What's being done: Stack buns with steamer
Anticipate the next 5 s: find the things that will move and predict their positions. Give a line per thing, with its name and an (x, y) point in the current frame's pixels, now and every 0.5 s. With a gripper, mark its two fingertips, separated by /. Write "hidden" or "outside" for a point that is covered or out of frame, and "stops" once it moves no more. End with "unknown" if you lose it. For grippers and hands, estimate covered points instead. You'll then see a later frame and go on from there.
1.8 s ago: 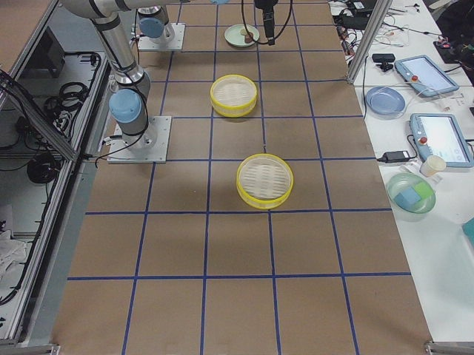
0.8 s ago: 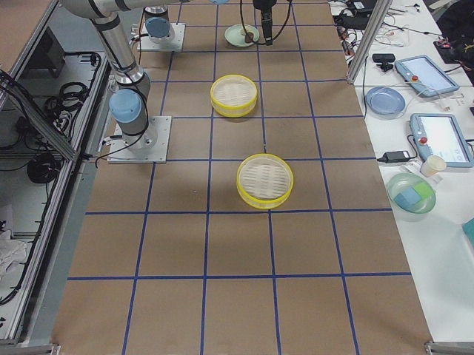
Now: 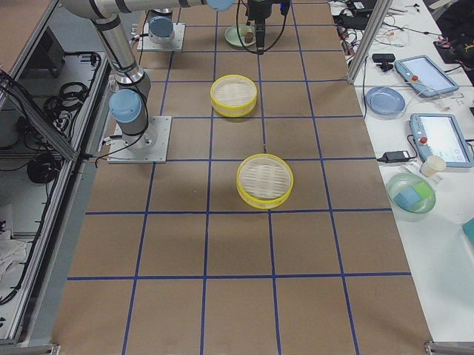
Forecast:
yellow steamer basket: (264, 181) (264, 181) (264, 181) (264, 181) (264, 181) (264, 181) (261, 162) (256, 141) (253, 119) (252, 95) (248, 82)
white bun: (245, 31) (245, 31) (245, 31) (246, 31) (247, 30) (254, 23) hidden hidden hidden hidden hidden
robot's left gripper: (248, 18)/(249, 26) (245, 22)/(247, 30) (245, 25)/(246, 32) (246, 27)/(246, 32) (248, 28)/(248, 28) (254, 21)/(254, 21) (252, 47)/(252, 47) (242, 69)/(242, 70) (240, 66)/(242, 75) (259, 36)/(261, 47) (267, 18)/(269, 26)
robot's right gripper: (261, 39)/(261, 54) (258, 47)/(258, 62) (264, 85)/(264, 102) (269, 154)/(274, 175) (266, 191)/(272, 211) (265, 200)/(268, 210) (264, 200)/(264, 202) (260, 171)/(261, 173) (258, 130)/(258, 131) (253, 105)/(253, 106) (251, 93)/(251, 95)

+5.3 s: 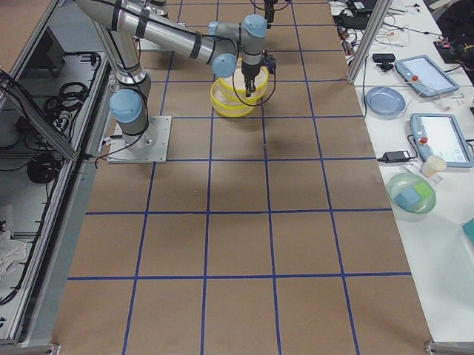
yellow steamer basket: (243, 82) (240, 83) (237, 84) (234, 85) stops
robot's left gripper: (267, 21)/(269, 30) (260, 27)/(264, 35) (252, 33)/(256, 40) (248, 34)/(252, 41) (247, 35)/(251, 41) (249, 38)/(250, 39) (250, 37)/(250, 37) (254, 32)/(254, 33) (255, 20)/(256, 21) (253, 9)/(254, 9) (244, 18)/(244, 19)
robot's right gripper: (247, 94)/(248, 96) (242, 98)/(242, 99) (241, 99)/(241, 100) (238, 97)/(239, 98) (237, 97)/(238, 98) (239, 96)/(239, 98) (240, 97)/(240, 98) (239, 98)/(239, 99) (236, 98)/(237, 101) (237, 91)/(240, 103) (254, 64)/(259, 78)

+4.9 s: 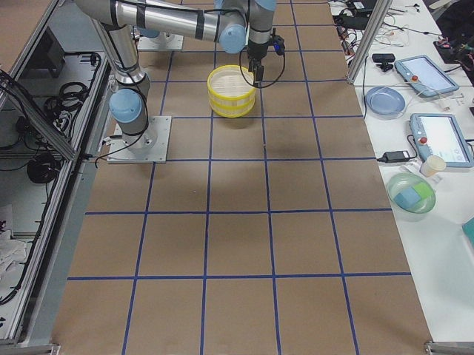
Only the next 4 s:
brown bun: hidden (236, 44) (240, 62) (240, 71) (239, 75) (239, 80) stops
robot's left gripper: (246, 14)/(246, 15) (236, 41)/(237, 42) (240, 64)/(240, 65) (240, 63)/(244, 68) (245, 44)/(250, 53) (251, 9)/(255, 17) outside stops
robot's right gripper: (251, 71)/(256, 84) (261, 41)/(262, 55) (257, 40)/(258, 54) (256, 41)/(257, 55) stops

